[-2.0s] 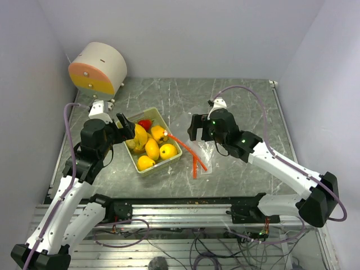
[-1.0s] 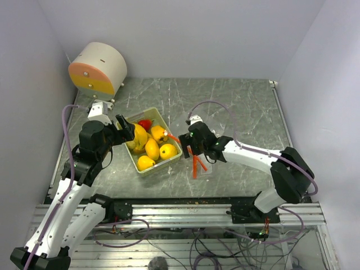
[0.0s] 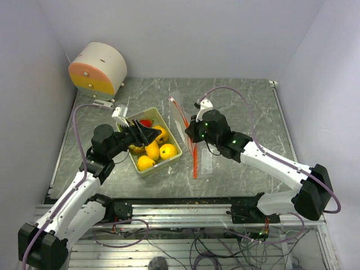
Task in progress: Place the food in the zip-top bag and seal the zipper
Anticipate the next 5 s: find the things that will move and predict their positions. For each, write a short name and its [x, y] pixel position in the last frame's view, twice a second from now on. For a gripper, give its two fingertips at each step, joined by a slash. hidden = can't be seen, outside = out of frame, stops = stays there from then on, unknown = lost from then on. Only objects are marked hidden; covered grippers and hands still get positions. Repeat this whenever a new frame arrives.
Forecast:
clear zip-top bag with orange zipper: [184, 123] [183, 110] [183, 110] [182, 110] [185, 107] [180, 107] [174, 105] [166, 106] [178, 107] [194, 103] [197, 110]
robot's left gripper: [153, 131]/[161, 132] [173, 143]/[184, 149] [168, 137]/[181, 141] [172, 134]/[182, 137] [171, 129]/[182, 132] [180, 128]/[180, 128] [172, 125]/[172, 125] [178, 130]/[178, 130] [166, 128]/[166, 128] [168, 121]/[179, 122] [178, 114]/[192, 117]
robot's right gripper: [186, 130]/[186, 130] [181, 116]/[182, 116] [181, 118]/[182, 118] [181, 119]/[182, 119] [181, 120]/[182, 120] [181, 121]/[182, 121] [185, 121]/[190, 121] [181, 119]/[188, 118] [195, 119]/[196, 119] [197, 118]/[198, 118] [193, 120]/[194, 120]

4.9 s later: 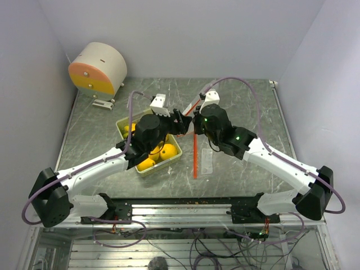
clear zip-top bag with orange zipper: [197, 110] [194, 112] [188, 114] [176, 108] [147, 111] [135, 125] [119, 125] [114, 123] stops
robot's left gripper: [177, 115]/[191, 118] [178, 113]/[192, 119] [179, 116]/[179, 116] [157, 117]/[157, 117] [128, 122]/[128, 122] [119, 131]/[119, 131] [103, 135]/[103, 135] [97, 134]/[97, 134] stops
robot's right gripper: [193, 119]/[194, 119] [193, 122]/[194, 122] [191, 124]/[192, 124] [200, 119]/[201, 119] [169, 121]/[171, 120] [152, 137]/[165, 124] [160, 142]/[173, 129] [154, 150]/[167, 140] [148, 163]/[159, 153] [147, 166]/[153, 161] [149, 164]/[151, 162]

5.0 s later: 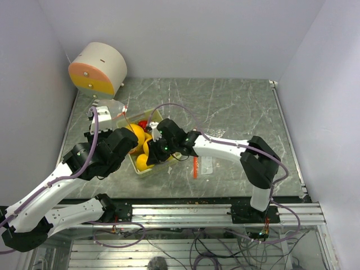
clear zip-top bag with orange zipper: [112, 122] [114, 123] [120, 125] [123, 124] [124, 123] [126, 123] [128, 126] [131, 129] [125, 130] [120, 131] [122, 134]
yellow pear: [144, 163] [158, 155] [158, 134] [155, 131] [151, 130] [148, 128] [144, 133] [140, 139] [133, 140] [127, 140] [127, 141]
yellow mango: [150, 147] [156, 144] stops
robot's left gripper: [96, 134]/[96, 134] [97, 134]/[97, 134] [103, 134]/[103, 134] [110, 133]/[110, 133] [115, 134]/[115, 134] [118, 134]/[118, 134] [126, 135]/[126, 135] [124, 135]/[124, 135] [106, 131]/[106, 131] stops
robot's right gripper: [149, 163]/[151, 161] [161, 157]/[165, 154] [162, 138]/[166, 135] [165, 141]/[168, 137] [160, 143]/[162, 138] [153, 133]/[156, 130] [145, 130]/[152, 125] [160, 130]/[175, 120] [161, 137]/[181, 130] [153, 140]/[171, 136] [151, 143]/[165, 139]

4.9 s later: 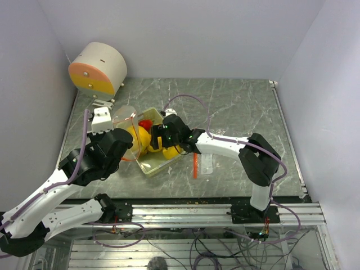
clear zip-top bag with orange zipper: [121, 134] [124, 135] [129, 139] [134, 139] [133, 137] [133, 140] [121, 141] [118, 140] [120, 141] [126, 142] [135, 139]
yellow mango: [157, 143] [161, 129] [162, 122] [157, 128] [145, 132] [139, 141] [123, 149] [120, 149] [121, 150] [128, 149] [136, 144]
round yellow-orange fruit: [172, 151] [172, 151] [172, 151] [172, 151] [172, 151] [172, 151] [171, 151] [168, 152] [166, 151] [161, 134] [154, 140]
robot's left gripper: [105, 133]/[105, 133] [107, 133]/[107, 133] [115, 134]/[115, 134] [121, 132]/[121, 132] [123, 132]/[123, 132] [123, 134]/[123, 134] [102, 132]/[102, 132] [100, 133]/[100, 133] [102, 133]/[102, 133] [112, 132]/[112, 132] [124, 129]/[124, 129]
robot's right gripper: [151, 143]/[166, 139] [158, 137]/[167, 134] [165, 121]/[172, 116] [157, 131]/[162, 124] [148, 131]/[157, 125] [159, 126]/[177, 116] [161, 150]/[179, 141] [160, 155]/[177, 146] [162, 154]/[176, 147] [156, 137]/[166, 124] [145, 157]/[147, 142]

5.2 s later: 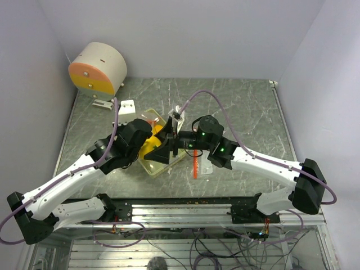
clear zip-top bag with orange zipper: [139, 137] [135, 132] [134, 135] [139, 140] [128, 138] [101, 138] [102, 139] [101, 141] [100, 143] stops
yellow pear: hidden hidden hidden [130, 162] [119, 158] [99, 162] [99, 162] [99, 164] [99, 167] stops
yellow mango: [139, 142] [138, 135] [138, 140] [141, 149] [133, 146] [108, 146] [109, 147] [109, 149] [109, 151] stops
round yellow-orange fruit: [151, 146] [154, 142] [150, 135] [140, 136] [122, 131] [89, 133] [91, 132] [90, 136] [90, 139] stops
robot's left gripper: [130, 128]/[130, 128] [130, 125]/[130, 125] [134, 131]/[134, 131] [134, 134]/[134, 134] [116, 130]/[116, 130] [92, 130]/[92, 130] [92, 131]/[92, 131] [91, 132]/[91, 132] [89, 133]/[89, 133] stops
robot's right gripper: [145, 155]/[148, 141] [148, 150]/[156, 139] [145, 127]/[159, 119] [143, 131]/[159, 120] [161, 122]/[180, 115] [151, 126]/[169, 124] [148, 128]/[165, 127] [152, 138]/[167, 136] [154, 129]/[170, 125] [156, 134]/[171, 130] [155, 134]/[170, 129]

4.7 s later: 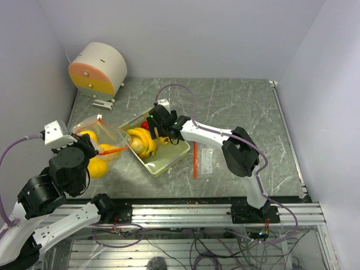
clear zip-top bag with orange zipper: [98, 143] [98, 143] [98, 143] [100, 143] [116, 142] [131, 141] [132, 141] [136, 142] [144, 144] stops
yellow pear: [97, 168] [97, 168] [97, 168] [98, 167] [111, 164] [125, 160] [127, 160] [132, 163] stops
yellow mango: [107, 152] [107, 152] [107, 152] [108, 152] [121, 151] [136, 149] [138, 148] [143, 149] [146, 153] stops
round yellow-orange fruit: [88, 140] [88, 140] [88, 140] [88, 139] [104, 137] [123, 133] [125, 133] [129, 135] [133, 138] hidden hidden
yellow bell pepper: [162, 136] [162, 136] [162, 136] [164, 134] [164, 130] [159, 139] [154, 139] [147, 133] [147, 133] [149, 138] [150, 139]
robot's left gripper: [87, 134]/[87, 134] [88, 134]/[88, 134] [88, 134]/[88, 134] [88, 134]/[88, 134] [108, 132]/[108, 132] [126, 130]/[126, 130] [128, 129]/[128, 129] [134, 132]/[134, 132] [139, 133]/[139, 133] stops
robot's right gripper: [154, 134]/[171, 129] [155, 134]/[171, 129] [156, 133]/[168, 130] [162, 136]/[173, 133] [160, 126]/[171, 121] [159, 139]/[164, 129] [151, 140]/[156, 132] [145, 127]/[154, 122] [146, 129]/[164, 120] [143, 115]/[162, 111] [144, 119]/[156, 117]

